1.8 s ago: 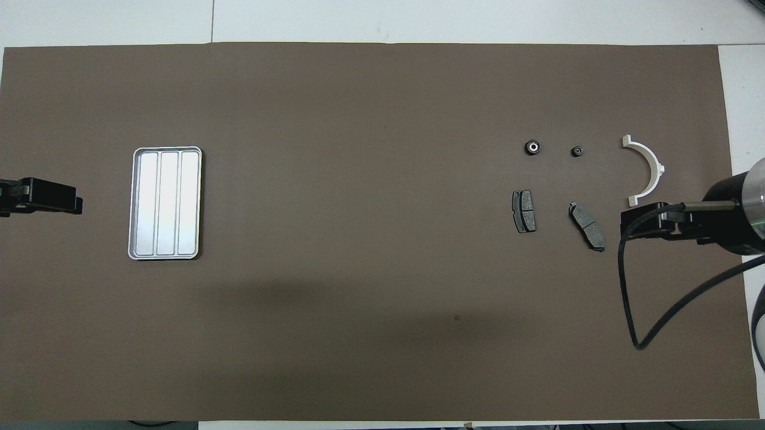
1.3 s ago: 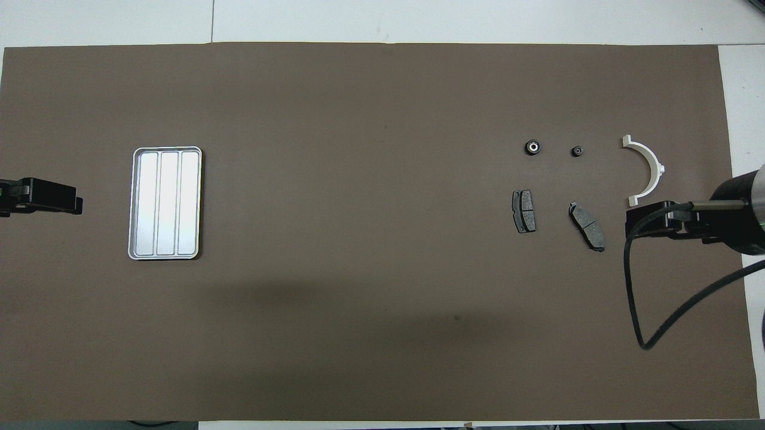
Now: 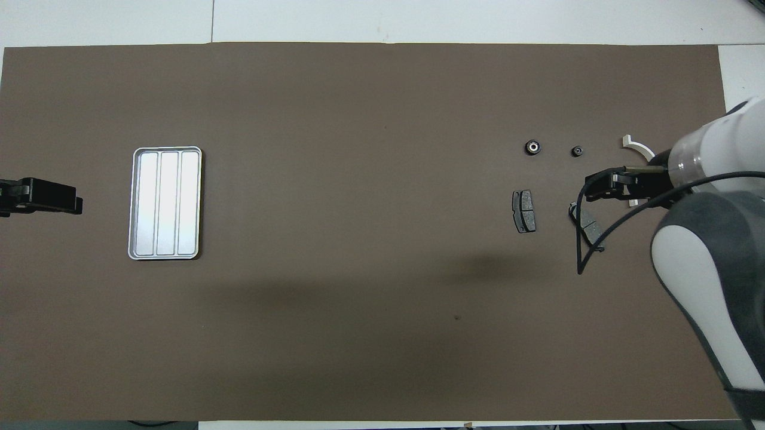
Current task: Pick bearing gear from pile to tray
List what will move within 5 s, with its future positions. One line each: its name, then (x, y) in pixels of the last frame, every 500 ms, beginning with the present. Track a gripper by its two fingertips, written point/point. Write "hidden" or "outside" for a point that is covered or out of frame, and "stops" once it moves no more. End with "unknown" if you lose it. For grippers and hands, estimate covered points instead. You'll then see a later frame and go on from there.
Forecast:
robot's left gripper: (73, 205)/(4, 209) (73, 205)/(4, 209) (73, 205)/(4, 209) (73, 205)/(4, 209) (73, 205)/(4, 209) (73, 205)/(4, 209) (73, 205)/(4, 209) (71, 205)/(2, 209) (63, 198)/outside (63, 196)/outside (94, 200)/(29, 206)
robot's right gripper: (645, 200)/(589, 194) (586, 175)/(543, 163) (559, 158)/(519, 144) (548, 155)/(513, 143) (548, 152)/(517, 141) (537, 148)/(523, 142) (548, 152)/(533, 148) (533, 169)/(514, 165) (409, 222)/(391, 211) (366, 236)/(353, 225) (361, 236)/(349, 226)

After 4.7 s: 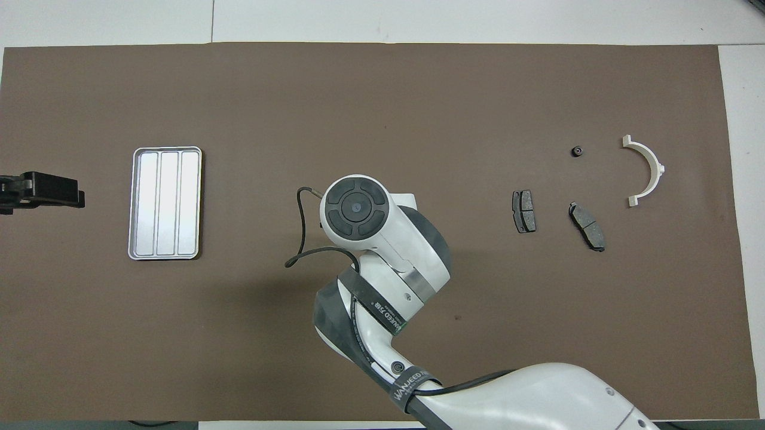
larger black bearing gear: hidden hidden hidden (357, 229) (357, 229) (357, 229) hidden hidden hidden hidden (129, 153)
robot's left gripper: (75, 199)/(7, 206) (98, 204)/(35, 210) (99, 204)/(36, 211) (131, 203)/(69, 212) (299, 189)/(249, 204) (360, 194)/(320, 210) (372, 209)/(333, 224) (369, 219)/(331, 234) (370, 226)/(338, 238) (360, 223)/(346, 229) (223, 153)/(203, 157)
robot's right gripper: (365, 235)/(352, 224) (360, 234)/(349, 224) (364, 232)/(352, 222) (393, 227)/(361, 199) (522, 172)/(477, 151) (609, 158)/(566, 143) (603, 158)/(563, 145) (596, 157)/(560, 144) (587, 153)/(564, 145) (578, 149)/(569, 146) (588, 156)/(578, 153)

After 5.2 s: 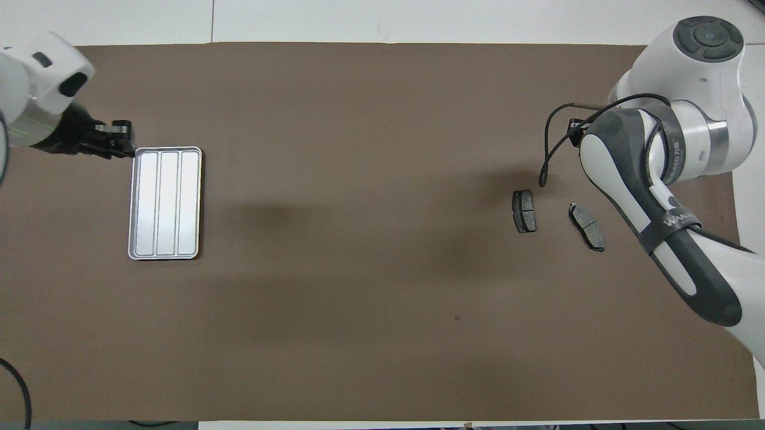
larger black bearing gear: (129, 153) (108, 175) (142, 199) (159, 208) (169, 211) (169, 211) (169, 211) hidden (169, 211) (169, 211) hidden
robot's left gripper: (136, 150)/(115, 151) (114, 174)/(96, 174) (142, 204)/(126, 203) (163, 209)/(148, 209) (170, 212)/(155, 212) (171, 211)/(153, 211) (176, 207)/(149, 208) (296, 192)/(268, 199) (365, 223)/(339, 230) (363, 220)/(338, 228) (355, 222)/(345, 225)
robot's right gripper: (593, 155)/(581, 152) (506, 184)/(493, 179) (371, 237)/(361, 228) (361, 234)/(353, 226) (360, 231)/(352, 224) (369, 226)/(352, 209) (417, 183)/(387, 148) (492, 153)/(448, 131) (577, 138)/(527, 141) (623, 140)/(568, 150) (680, 180)/(617, 189)

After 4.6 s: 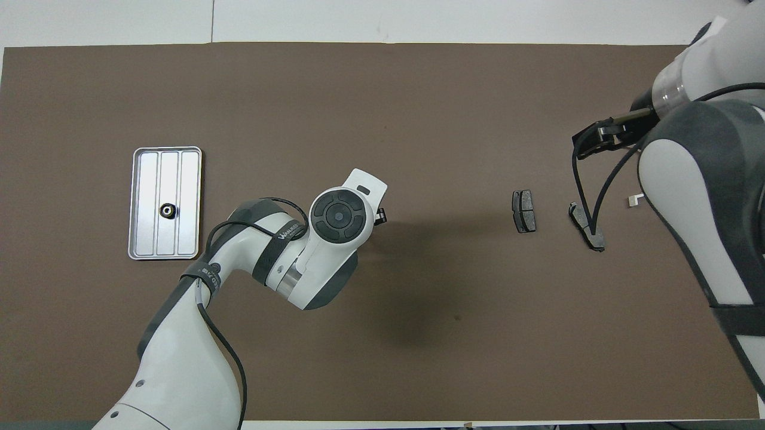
smaller black bearing gear: hidden hidden (115, 154) (135, 153) (160, 159) (167, 170) (167, 176) stops
robot's left gripper: (362, 221)/(338, 228) (352, 218)/(342, 222) (181, 161)/(167, 162) (128, 152)/(116, 153) (157, 162)/(146, 162) (167, 174)/(157, 174) (169, 174)/(156, 174) (179, 156)/(136, 156) (152, 128)/(95, 138) (128, 166)/(62, 181) (116, 185)/(48, 194)
robot's right gripper: (637, 144)/(581, 153) (691, 195)/(626, 202) (696, 204)/(631, 209) stops

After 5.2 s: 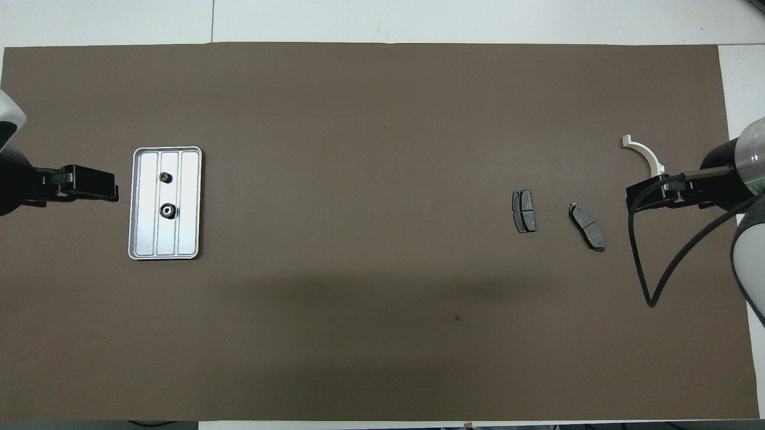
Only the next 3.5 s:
robot's left gripper: (110, 193)/(41, 198) (107, 194)/(37, 198) (107, 200)/(37, 204) (105, 194)/(35, 195) (110, 178)/(41, 179) (114, 176)/(47, 177) (117, 177)/(51, 179) (118, 184)/(51, 185)

